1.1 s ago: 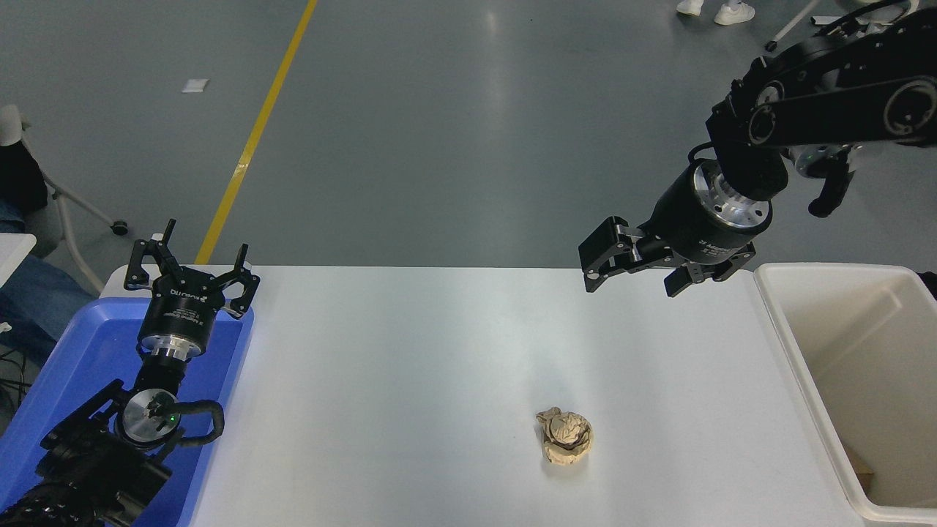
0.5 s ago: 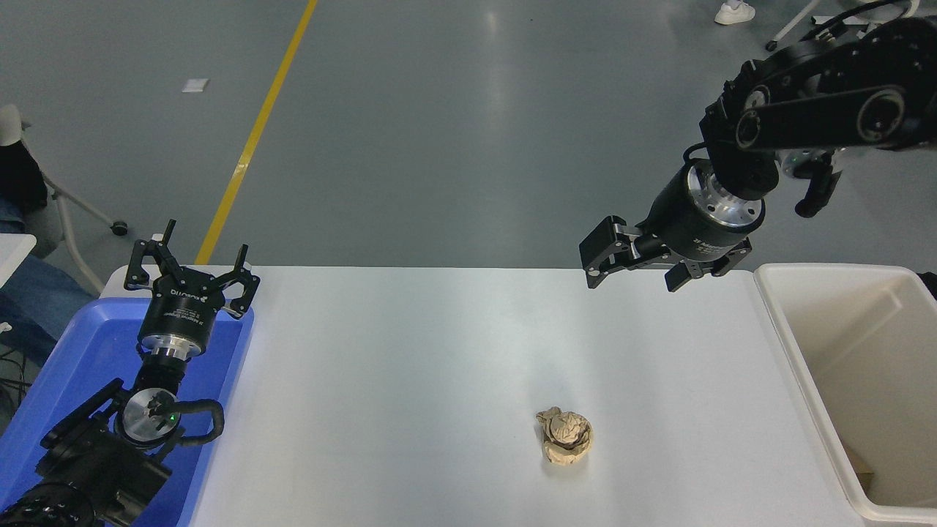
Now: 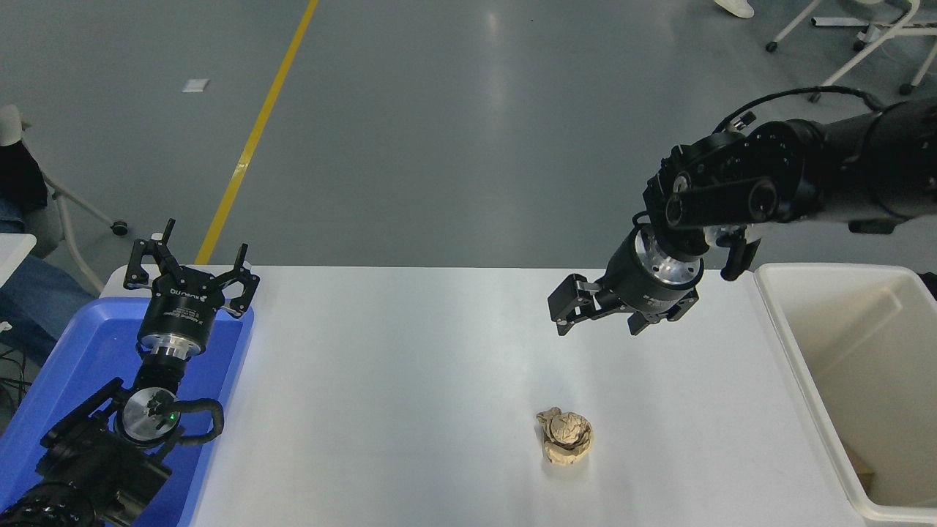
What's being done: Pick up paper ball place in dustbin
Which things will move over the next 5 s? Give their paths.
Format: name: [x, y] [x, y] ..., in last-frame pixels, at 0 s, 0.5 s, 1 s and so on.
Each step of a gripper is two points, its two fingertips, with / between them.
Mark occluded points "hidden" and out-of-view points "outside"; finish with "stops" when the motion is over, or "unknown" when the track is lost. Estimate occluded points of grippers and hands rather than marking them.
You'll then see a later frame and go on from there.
crumpled brown paper ball: [565, 436] [565, 436] [565, 436] [566, 431] [592, 384] [687, 279] [762, 263] [890, 270] [899, 339] [855, 394] [824, 430]
robot's right gripper: [568, 326]/[634, 326] [539, 390]/[599, 390] [546, 427]/[601, 423] [575, 432]/[575, 432] [607, 378]/[607, 378] [700, 266]/[700, 266] [774, 250]/[774, 250] [914, 259]/[914, 259] [921, 337]/[921, 337] [855, 372]/[925, 393] [848, 367]/[917, 387]

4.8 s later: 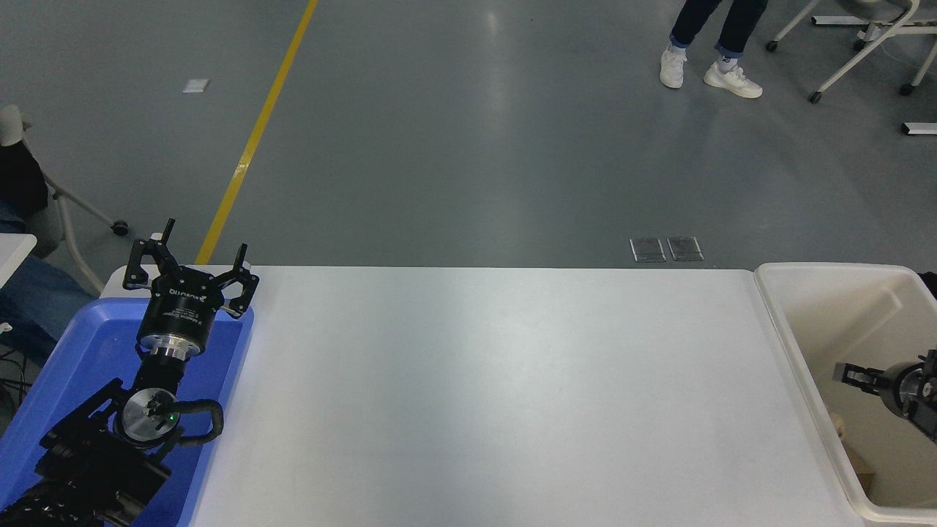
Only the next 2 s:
robot's right gripper: [850, 374]/[919, 394] [828, 335]/[894, 353] [747, 288]/[813, 293] [605, 326]/[686, 329] [577, 336]/[659, 335]

